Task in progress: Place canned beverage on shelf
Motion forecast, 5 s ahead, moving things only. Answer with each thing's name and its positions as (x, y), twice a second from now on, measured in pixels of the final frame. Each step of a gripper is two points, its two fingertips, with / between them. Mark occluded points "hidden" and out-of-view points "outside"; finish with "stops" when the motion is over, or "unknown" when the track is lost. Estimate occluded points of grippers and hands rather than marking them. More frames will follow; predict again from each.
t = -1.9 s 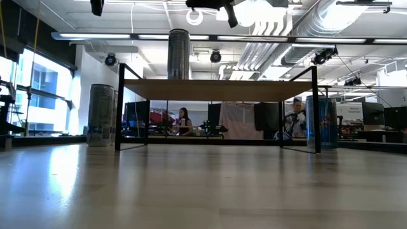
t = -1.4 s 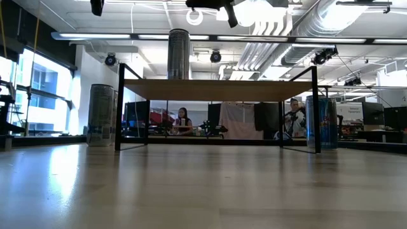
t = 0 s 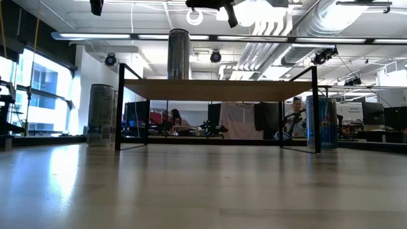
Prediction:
robot's right gripper: (187, 3)/(187, 3) (187, 3)/(187, 3) (187, 3)/(187, 3) (187, 3)/(187, 3) (189, 6)/(189, 6) outside outside/(196, 15) (187, 0)/(199, 17) outside/(198, 16) outside/(198, 17) (182, 1)/(194, 20)

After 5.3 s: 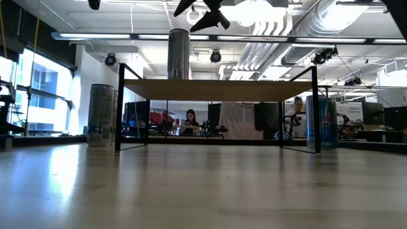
tall silver beverage can: (179, 57) (179, 57) (179, 57) (176, 57) (178, 57) (173, 56) (165, 54) (165, 44) (167, 32) (165, 44) (163, 54)
robot's right gripper: (176, 16)/(190, 30) (172, 22)/(188, 36) (171, 25)/(190, 35) (168, 33)/(189, 39) (169, 42)/(190, 46) (167, 47)/(182, 46) (156, 37)/(167, 42) (172, 22)/(180, 32) (175, 6)/(175, 18) (164, 26)/(164, 33) (163, 36)/(163, 43)

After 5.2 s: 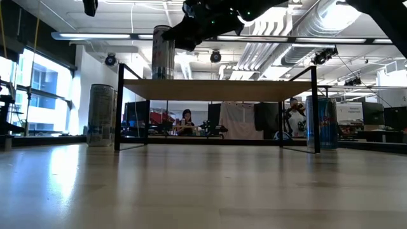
robot's right gripper: (163, 35)/(162, 43) (163, 36)/(163, 46) (163, 36)/(164, 46) (164, 31)/(165, 44) (178, 29)/(179, 42) outside/(204, 23) (197, 2)/(204, 28) outside/(198, 22) (172, 17)/(191, 32) (155, 39)/(178, 48) (160, 46)/(180, 53)

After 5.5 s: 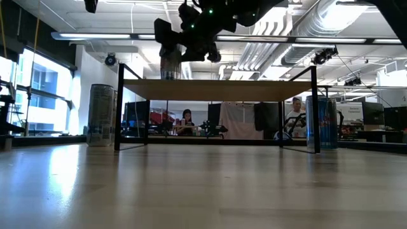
tall silver beverage can: (170, 59) (164, 60) (160, 59) stops
robot's right gripper: (160, 53)/(177, 60) (155, 54)/(168, 59) (156, 55)/(163, 63) (153, 51)/(160, 59) (154, 51)/(163, 59) (153, 49)/(162, 58) (152, 47)/(164, 59) (154, 49)/(166, 61) (163, 44)/(174, 56) (176, 35)/(186, 48) (190, 16)/(200, 34)

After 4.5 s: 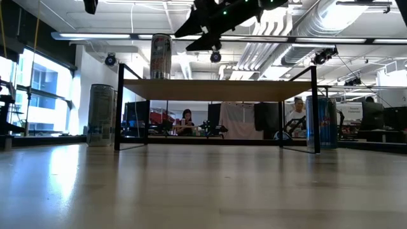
robot's right gripper: (176, 35)/(186, 48) (190, 16)/(200, 34) outside/(224, 17) outside/(228, 2) outside/(239, 8) outside/(256, 25) outside/(258, 24) outside/(249, 19) outside/(240, 3) outside/(238, 2) outside/(245, 9)

